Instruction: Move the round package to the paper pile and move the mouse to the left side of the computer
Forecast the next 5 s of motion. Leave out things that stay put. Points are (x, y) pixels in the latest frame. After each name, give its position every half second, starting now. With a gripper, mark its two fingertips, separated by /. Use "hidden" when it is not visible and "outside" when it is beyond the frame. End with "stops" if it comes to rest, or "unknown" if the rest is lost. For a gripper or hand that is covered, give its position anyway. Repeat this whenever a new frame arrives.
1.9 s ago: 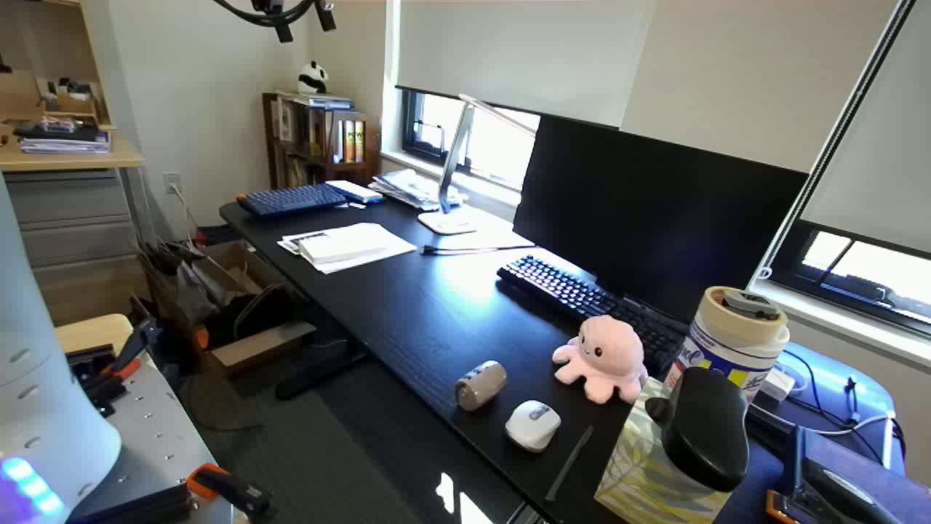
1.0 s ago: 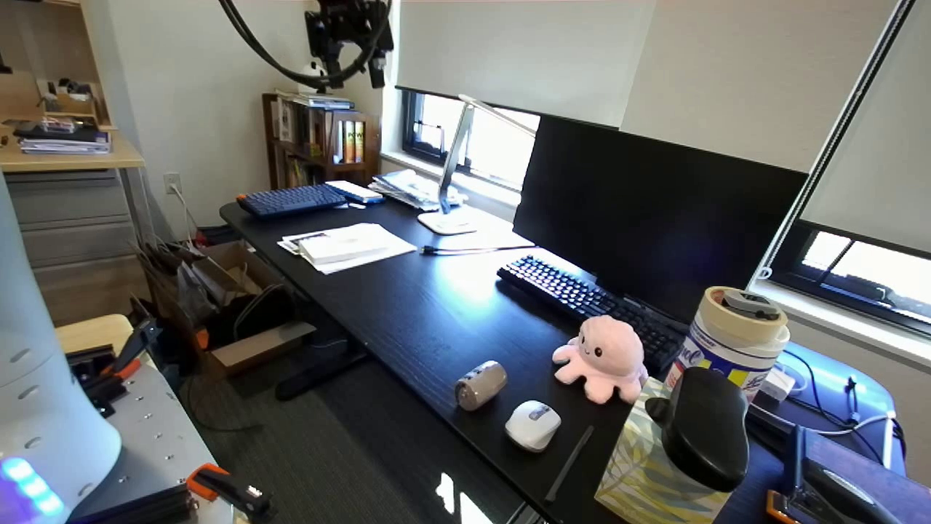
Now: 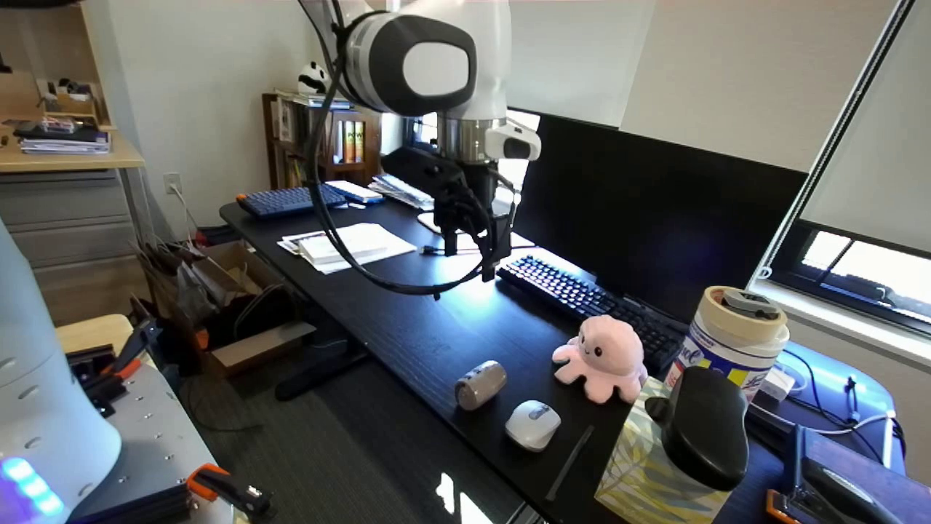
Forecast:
small grey cylindrical package: (480, 384) (480, 384) (480, 384) (480, 384) (480, 384) (479, 385) (478, 385) (468, 376) (426, 300) (400, 265) (384, 247)
gripper: (487, 280)/(453, 257) (494, 345)/(452, 317) (504, 369)/(461, 338) (500, 363)/(457, 335) (495, 381)/(453, 352) (489, 398)/(451, 367) (495, 408)/(466, 383) (482, 397)/(464, 384) (442, 316)/(424, 307) (407, 270)/(391, 262) (395, 258)/(380, 250)

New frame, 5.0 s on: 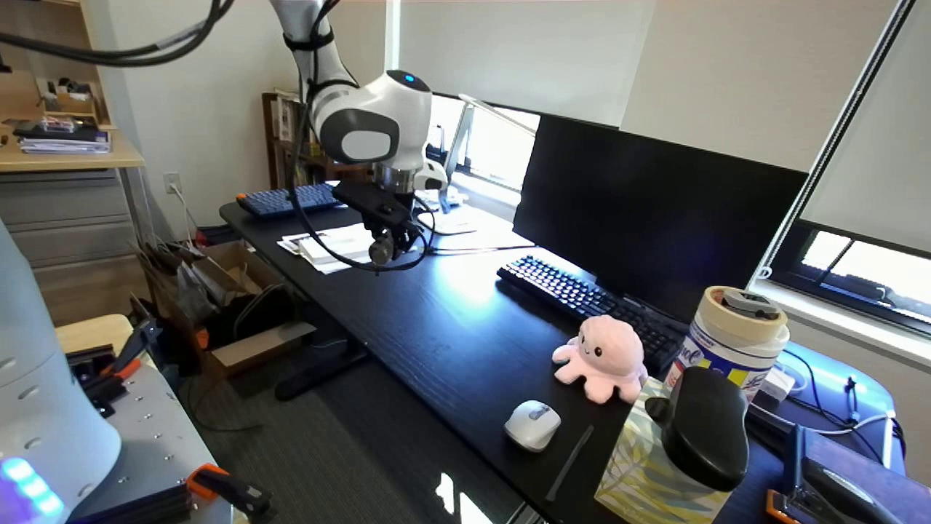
small grey cylindrical package: (384, 247) (364, 225) (365, 220) (327, 183) (301, 172) (327, 201) (341, 210) (347, 222) stops
gripper: (395, 258)/(380, 250) (374, 234)/(359, 227) (376, 231)/(362, 224) (340, 195)/(327, 192) (317, 189)/(305, 186) (337, 211)/(328, 207) (347, 219)/(340, 214) (353, 232)/(346, 227) (356, 232)/(344, 224) (357, 222)/(340, 211) (369, 172)/(349, 167)

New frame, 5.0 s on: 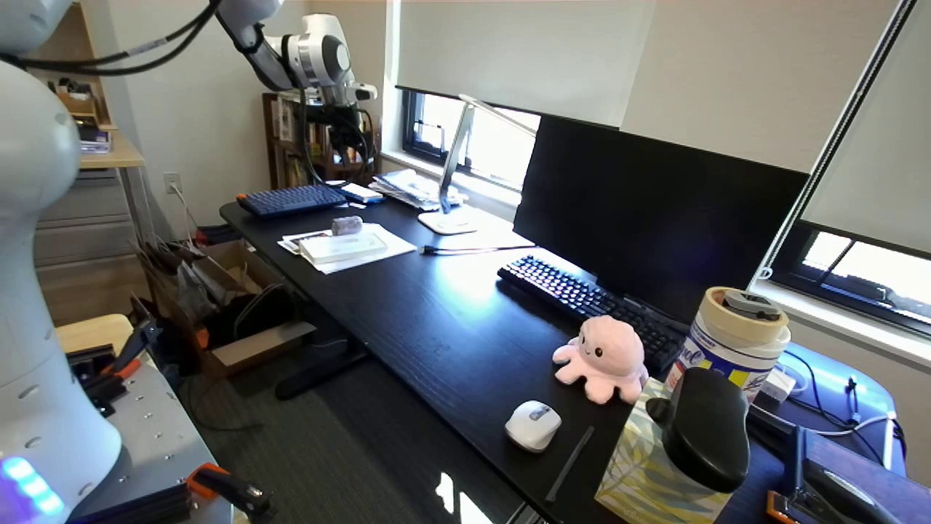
gripper: (369, 172)/(349, 167) (380, 160)/(359, 157) (418, 183)/(394, 179) (482, 214)/(444, 209) (471, 220)/(433, 215) (478, 306)/(434, 291) (505, 364)/(455, 341) (547, 396)/(492, 370) (547, 402)/(494, 374) (544, 418)/(497, 383) (549, 435)/(503, 398)

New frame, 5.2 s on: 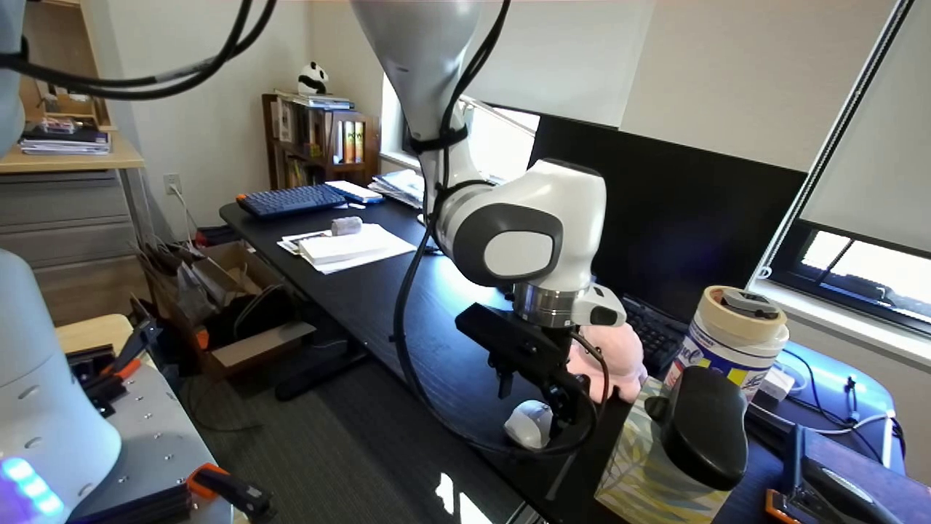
white computer mouse: (532, 425) (533, 425) (535, 426) (487, 362) (423, 276) (400, 241) (375, 244) (354, 255) (350, 262) stops
gripper: (552, 434)/(506, 398) (555, 447)/(512, 414) (551, 445)/(518, 420) (504, 379)/(473, 364) (441, 285)/(412, 283) (414, 244)/(387, 243) (395, 251)/(370, 246) (363, 266)/(345, 256) (361, 274)/(345, 262) (350, 277)/(338, 265) (351, 278)/(340, 267)

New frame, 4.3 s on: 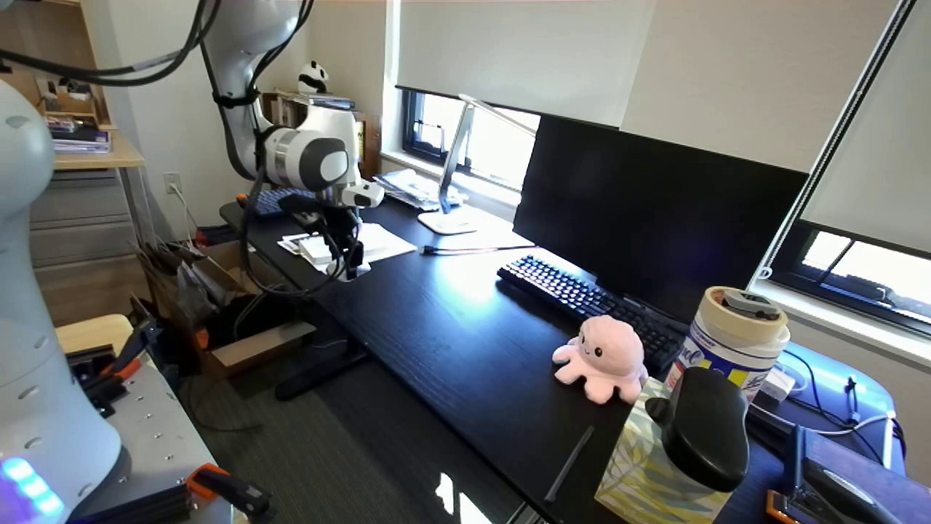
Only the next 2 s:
gripper: (351, 277)/(339, 265) (350, 278)/(340, 266) (351, 277)/(339, 265) (352, 271)/(334, 258) (360, 238)/(335, 231)

